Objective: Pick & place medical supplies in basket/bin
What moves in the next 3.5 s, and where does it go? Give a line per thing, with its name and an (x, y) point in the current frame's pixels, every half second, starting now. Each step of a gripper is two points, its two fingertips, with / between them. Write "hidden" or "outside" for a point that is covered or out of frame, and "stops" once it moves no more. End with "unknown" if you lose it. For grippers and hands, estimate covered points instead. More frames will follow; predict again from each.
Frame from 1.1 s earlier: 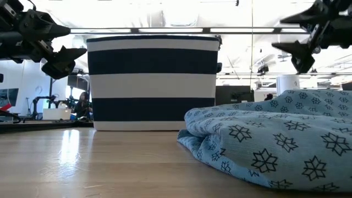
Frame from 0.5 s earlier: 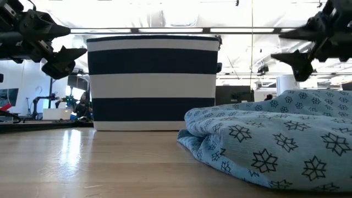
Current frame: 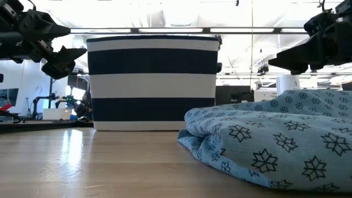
robot's right gripper: (276, 57)/(268, 63) (277, 52)/(269, 58) (278, 42)/(270, 50) stops

